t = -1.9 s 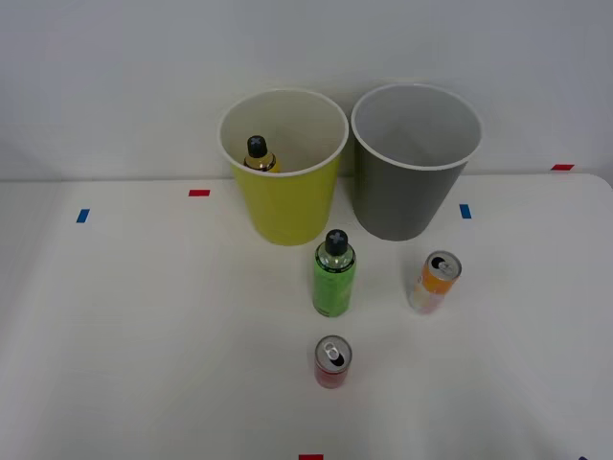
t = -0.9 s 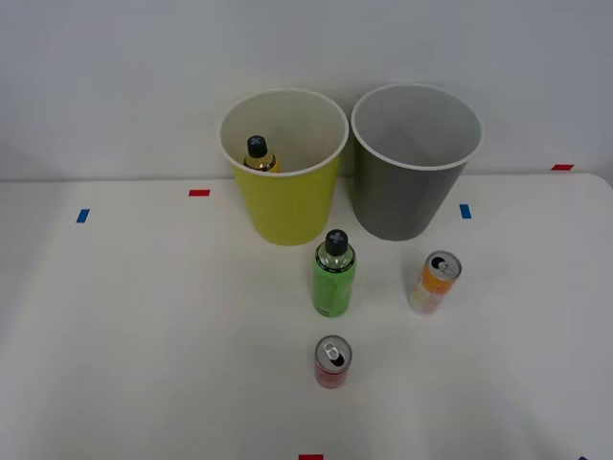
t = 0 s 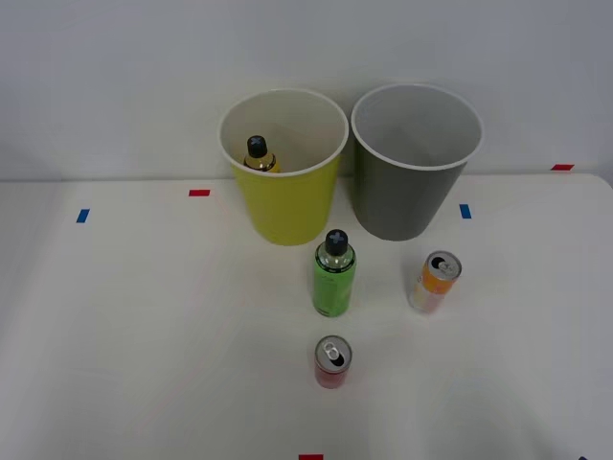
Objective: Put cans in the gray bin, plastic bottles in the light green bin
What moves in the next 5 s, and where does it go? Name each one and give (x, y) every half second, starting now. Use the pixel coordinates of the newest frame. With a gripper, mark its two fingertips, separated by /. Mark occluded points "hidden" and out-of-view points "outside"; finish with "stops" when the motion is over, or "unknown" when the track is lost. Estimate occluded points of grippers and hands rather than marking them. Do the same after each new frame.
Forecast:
robot's right gripper: outside outside outside/(566, 436) (476, 455)/(545, 413) (439, 400)/(503, 366) (429, 362)/(492, 340) (411, 332)/(472, 315) (399, 303)/(459, 289) (395, 281)/(454, 270) (398, 274)/(456, 264) (402, 272)/(456, 262)

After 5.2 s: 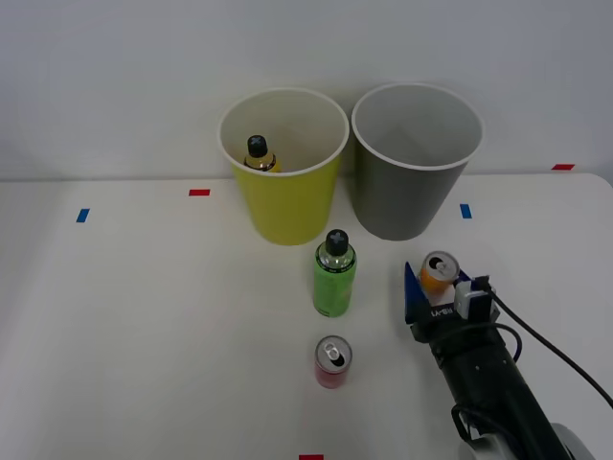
orange and white can: (434, 283) (435, 282) (444, 284) (438, 227) (440, 128) (441, 86) (442, 76) (439, 86) (401, 164) hidden hidden
robot's right gripper: (409, 268)/(444, 262) (427, 266)/(429, 265) (437, 266)/(439, 266) (428, 213)/(430, 213) (437, 101)/(439, 101) (438, 62)/(440, 63) (439, 56)/(442, 56) (439, 62)/(442, 62) (411, 61)/(463, 66) (404, 61)/(467, 68) (405, 61)/(467, 68)

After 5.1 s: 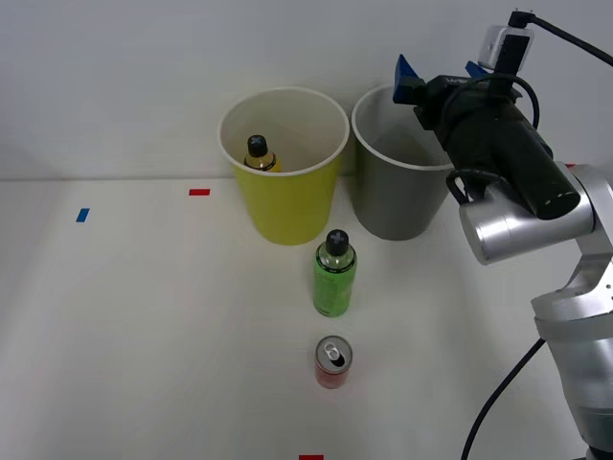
robot's right gripper: (405, 61)/(468, 68) (416, 61)/(480, 66) (446, 122)/(515, 121) (480, 232)/(562, 218) (483, 313)/(566, 300) (497, 378)/(584, 363) (496, 428)/(581, 405) outside/(598, 458) outside/(584, 453) (486, 440)/(570, 417) (484, 433)/(573, 415)

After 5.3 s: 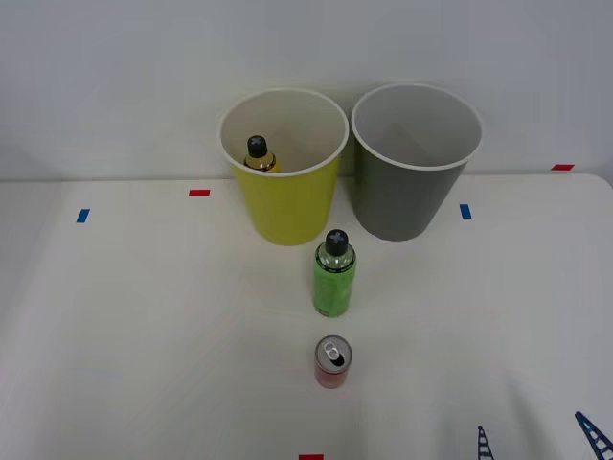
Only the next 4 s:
robot's right gripper: (488, 434)/(578, 422) (489, 454)/(574, 440) outside/(570, 438) outside/(573, 436) stops

